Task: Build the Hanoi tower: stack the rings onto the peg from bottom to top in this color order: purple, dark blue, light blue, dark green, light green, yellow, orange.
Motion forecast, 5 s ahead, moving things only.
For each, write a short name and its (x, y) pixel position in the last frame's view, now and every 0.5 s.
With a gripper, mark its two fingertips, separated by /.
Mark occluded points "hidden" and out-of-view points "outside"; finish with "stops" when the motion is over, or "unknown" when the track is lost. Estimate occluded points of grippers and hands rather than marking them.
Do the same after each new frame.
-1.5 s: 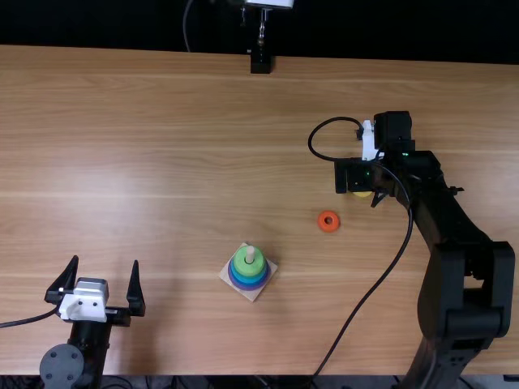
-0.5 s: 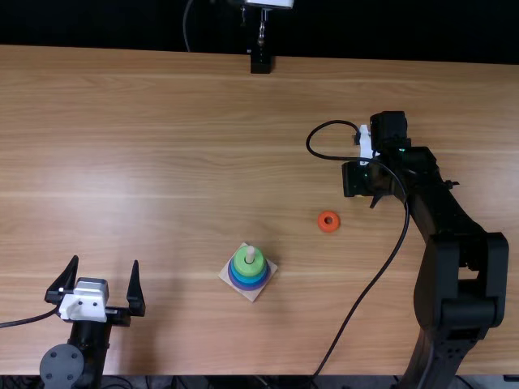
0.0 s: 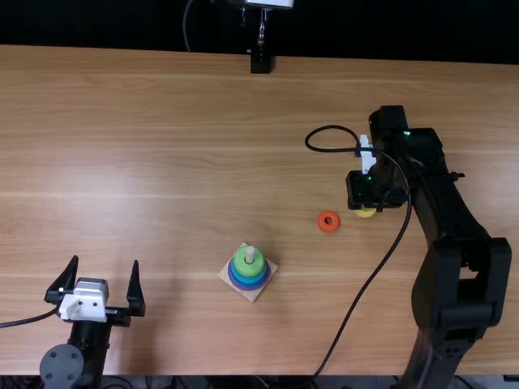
robot's right gripper: (348, 202)/(371, 200) (315, 195)/(339, 186) (288, 230)/(311, 214) (258, 249)/(279, 228) (255, 252)/(276, 229) (246, 259)/(266, 235) (239, 251)/(260, 227) stops

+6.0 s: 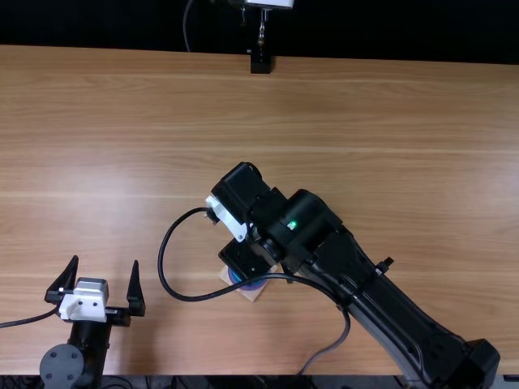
robot's right gripper: (232, 264)/(257, 237) (191, 227)/(227, 193) (241, 167)/(286, 148) (300, 180)/(346, 167) (303, 202)/(347, 188) (301, 212)/(344, 199) (303, 226)/(345, 212) (303, 228)/(345, 214) (313, 226)/(334, 220) (312, 227)/(332, 221) (303, 242)/(322, 232)

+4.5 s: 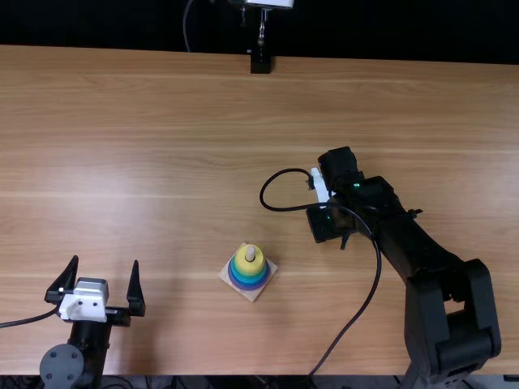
robot's right gripper: (312, 227)/(332, 221) (305, 243)/(324, 233) (287, 247)/(306, 232) (263, 252)/(281, 233) (255, 259)/(272, 239) (248, 265)/(264, 244) (244, 261)/(261, 240) stops

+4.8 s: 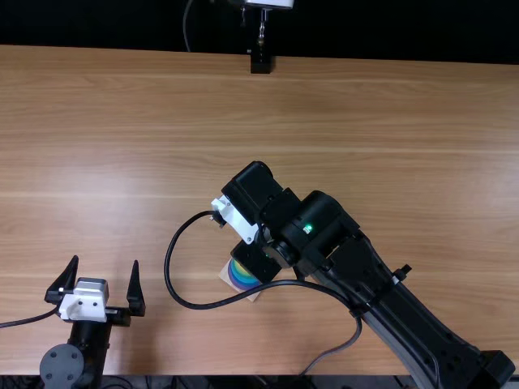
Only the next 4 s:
robot's right gripper: (243, 260)/(260, 239) (243, 260)/(259, 240) (242, 260)/(259, 240) (240, 262)/(259, 240) (207, 237)/(238, 201) (268, 142)/(316, 116) (364, 182)/(426, 168) (380, 255)/(443, 249) (371, 265)/(427, 261)

